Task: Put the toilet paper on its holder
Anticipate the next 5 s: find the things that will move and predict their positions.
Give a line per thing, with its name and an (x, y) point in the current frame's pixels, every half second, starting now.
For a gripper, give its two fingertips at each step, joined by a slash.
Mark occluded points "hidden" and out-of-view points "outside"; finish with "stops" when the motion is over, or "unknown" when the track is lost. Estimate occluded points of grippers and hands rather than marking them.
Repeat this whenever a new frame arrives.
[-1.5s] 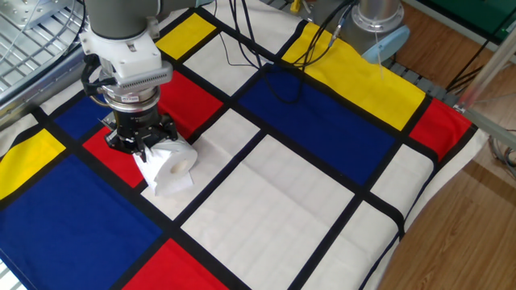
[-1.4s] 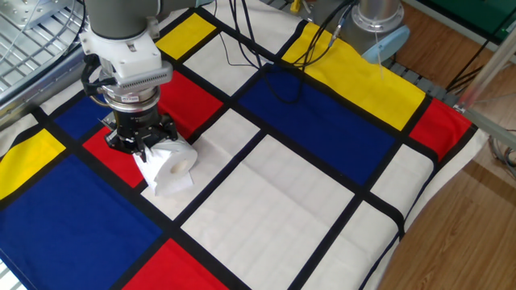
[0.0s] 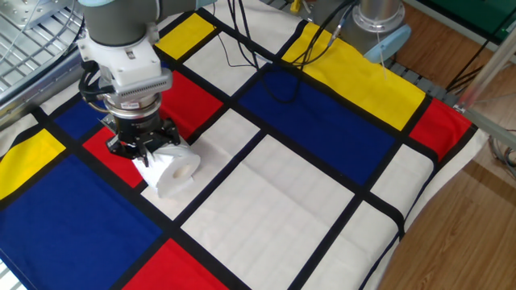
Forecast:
white toilet paper roll: (168, 168) (168, 164) (168, 160) (163, 153) (157, 146) (152, 139) (153, 139) (153, 139) (152, 138) (148, 132) (142, 125)
black two-finger gripper: (147, 166)/(154, 162) (148, 161)/(155, 157) (148, 155)/(156, 151) (144, 150)/(151, 145) (138, 142)/(145, 138) (133, 136)/(140, 132) (133, 137)/(140, 133) (133, 137)/(140, 133) (132, 136)/(140, 132) (129, 130)/(136, 126) (123, 122)/(130, 118)

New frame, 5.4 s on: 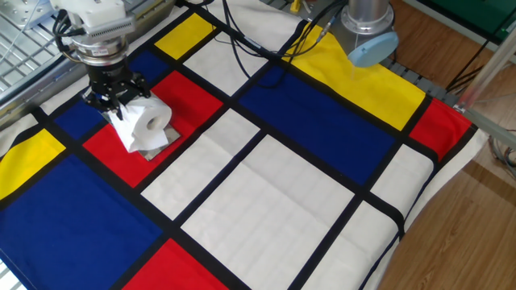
white toilet paper roll: (140, 122) (139, 122) (135, 117) (131, 114) stops
black two-finger gripper: (121, 119)/(128, 115) (119, 118)/(127, 114) (115, 114)/(123, 110) (111, 112)/(119, 108) (101, 117)/(123, 99) (95, 118)/(125, 95) (96, 122)/(126, 98) (95, 123)/(125, 100) (92, 120)/(123, 101) (89, 118)/(122, 100) (87, 114)/(120, 97)

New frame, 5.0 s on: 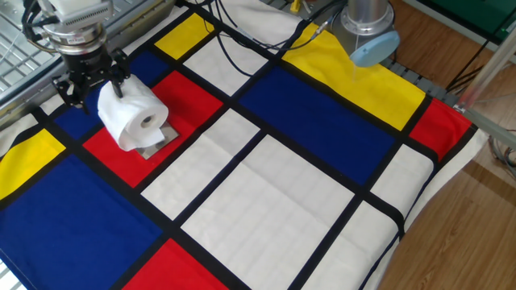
black two-finger gripper: (87, 114)/(120, 97) (88, 108)/(112, 96) (89, 103)/(105, 96) (89, 101)/(99, 97) (91, 101)/(95, 99) (98, 107)/(102, 105) (104, 113)/(109, 111) (112, 119)/(117, 118) (124, 127)/(128, 126) (138, 139)/(142, 137) (147, 148)/(151, 146)

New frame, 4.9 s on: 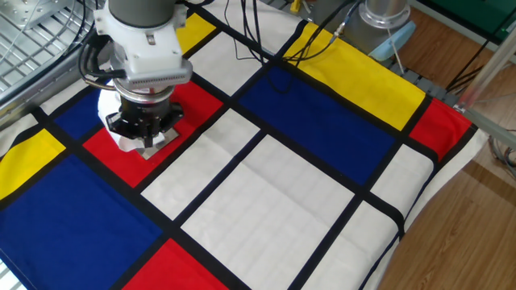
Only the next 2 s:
black two-finger gripper: (147, 147)/(151, 146) (149, 150)/(154, 148) (168, 164)/(173, 163) (183, 168)/(188, 167) (194, 164)/(198, 163)

